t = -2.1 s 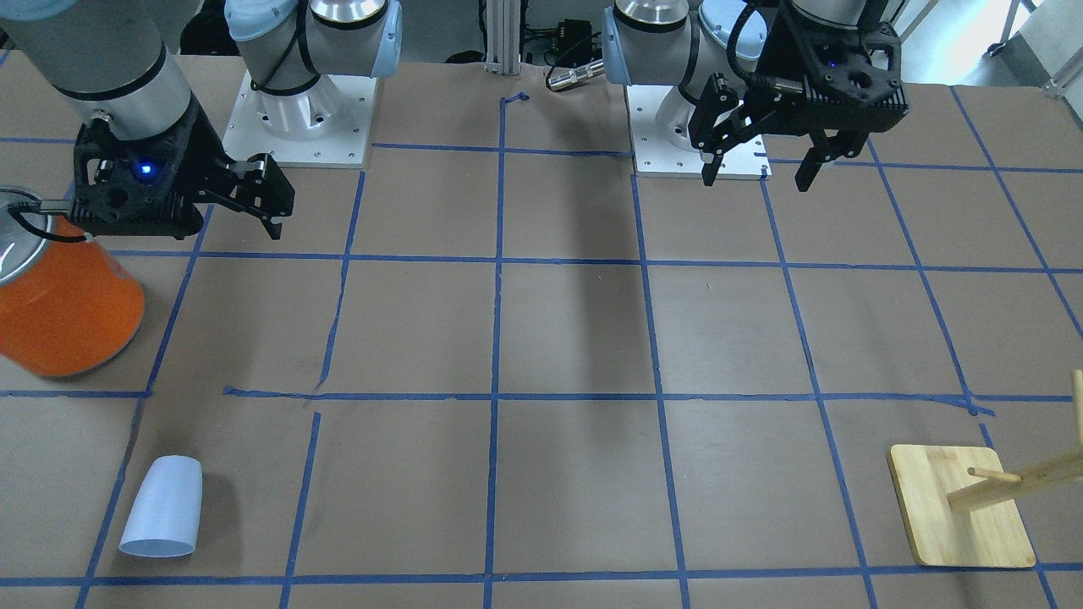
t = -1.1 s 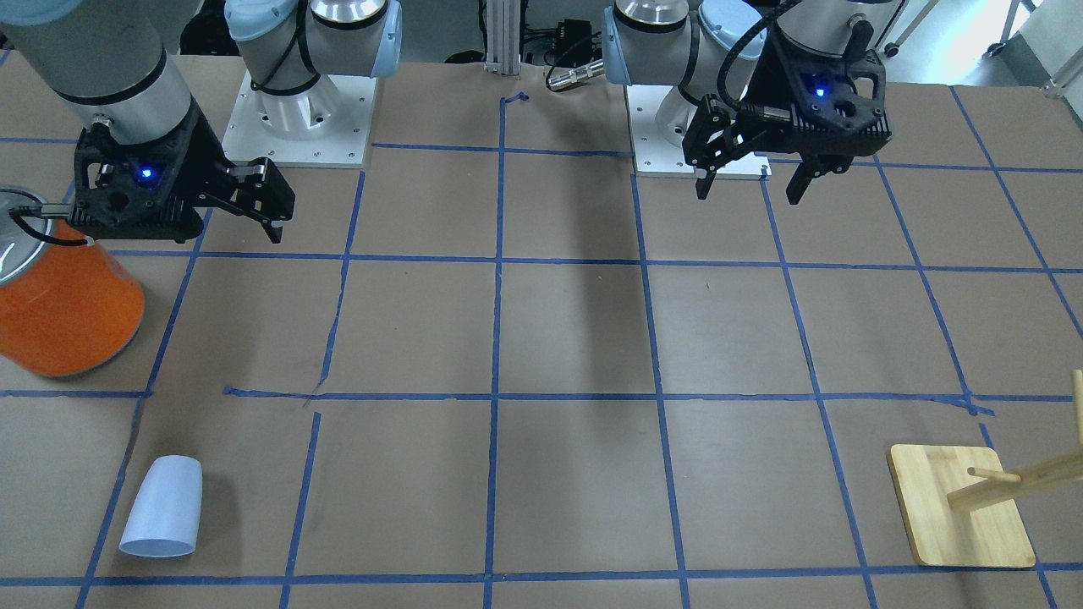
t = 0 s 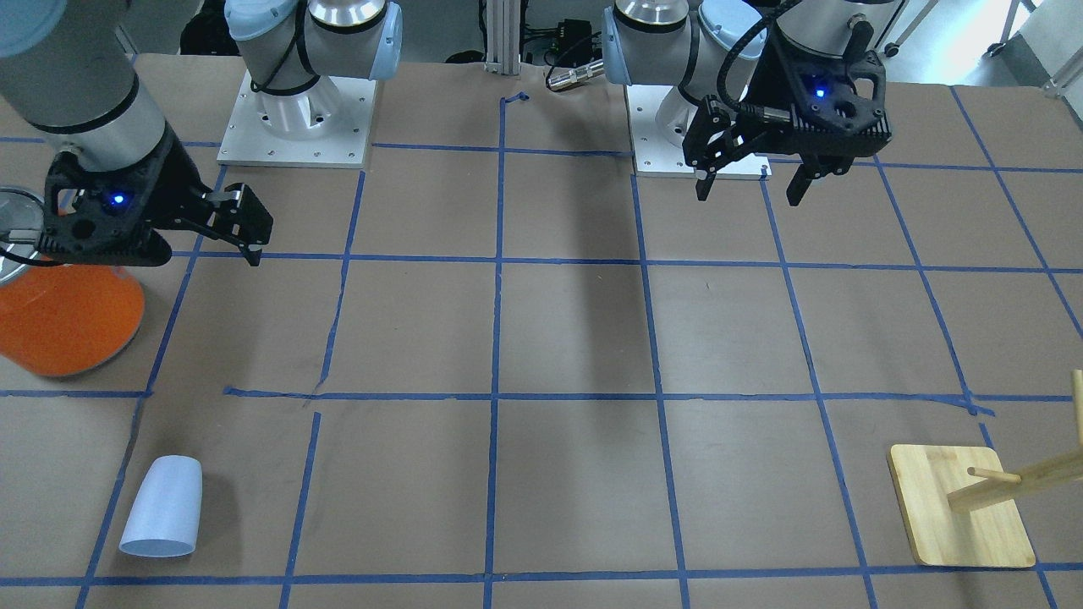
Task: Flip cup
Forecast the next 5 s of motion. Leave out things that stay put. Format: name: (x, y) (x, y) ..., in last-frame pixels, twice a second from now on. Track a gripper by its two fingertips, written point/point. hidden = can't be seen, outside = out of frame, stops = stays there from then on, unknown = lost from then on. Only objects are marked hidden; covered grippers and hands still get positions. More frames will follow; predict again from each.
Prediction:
light blue cup: (164, 506) (164, 506) (164, 506) (164, 506) (177, 513) (190, 521) (204, 529) (345, 489) (496, 445) (551, 430) (569, 426)
robot's right gripper: (257, 260)/(170, 257) (195, 370)/(114, 362) (206, 458)/(132, 450) (202, 498)/(128, 491) (209, 514)/(138, 508) (201, 519)/(140, 517) (235, 509)/(166, 528) (410, 468)/(367, 514) (529, 424)/(519, 474) (563, 409)/(562, 458) (571, 404)/(572, 451)

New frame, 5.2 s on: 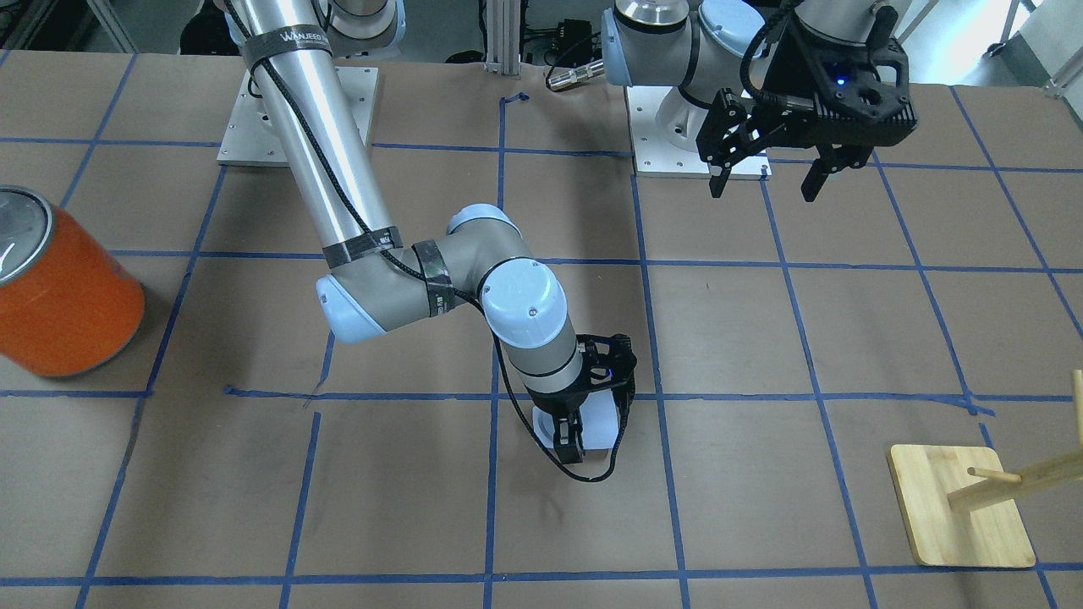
robot's left gripper: (801, 197)/(717, 194) (814, 199)/(730, 197) (792, 203)/(714, 204) (754, 238)/(685, 236) (705, 307)/(646, 300) (690, 364)/(639, 360) (658, 400)/(613, 390) (617, 400)/(583, 390) (610, 414)/(578, 405) (596, 418)/(569, 409) (578, 416)/(572, 414)
robot's right gripper: (576, 400)/(577, 450) (576, 395)/(576, 454) (510, 372)/(472, 428) (355, 346)/(280, 383) (293, 267)/(205, 284) (259, 231)/(171, 231) (236, 231)/(148, 228) (254, 230)/(168, 226) (270, 235)/(186, 229) (275, 239)/(193, 234) (277, 242)/(196, 236)

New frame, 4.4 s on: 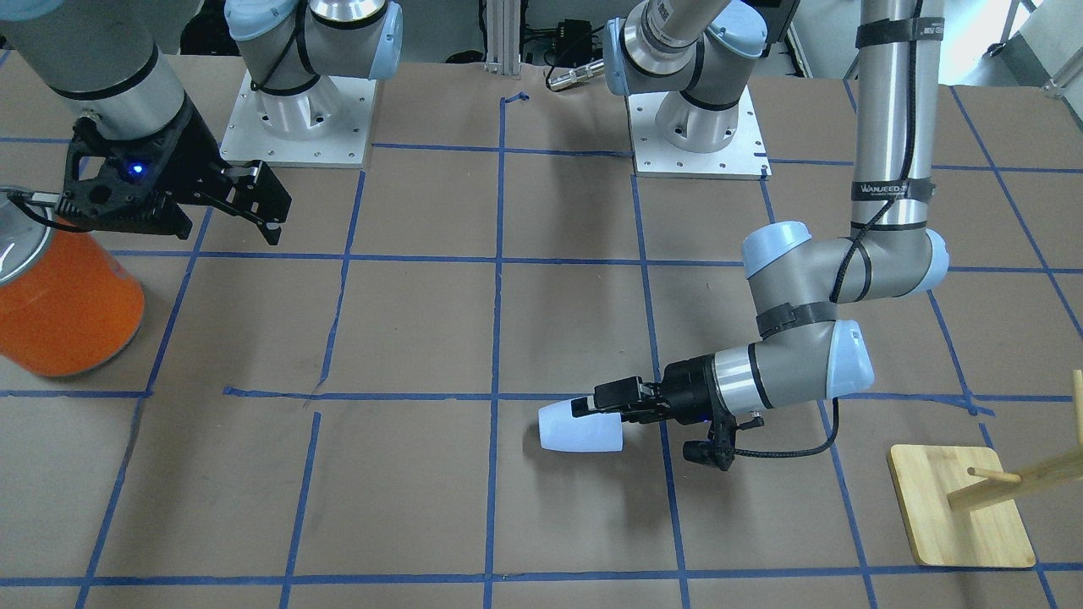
light blue cup: (580, 425) (583, 423) (586, 422) (625, 430) (698, 448) (750, 462) (758, 470) (764, 469) stops
robot's left gripper: (598, 418)/(570, 409) (580, 416)/(570, 413) (578, 414)/(576, 413) (611, 425)/(608, 425) (696, 441)/(693, 442) (737, 453)/(733, 452) (744, 461)/(739, 461) (777, 456)/(727, 450) (801, 375)/(724, 368) (764, 269)/(682, 265) (754, 189)/(670, 185)

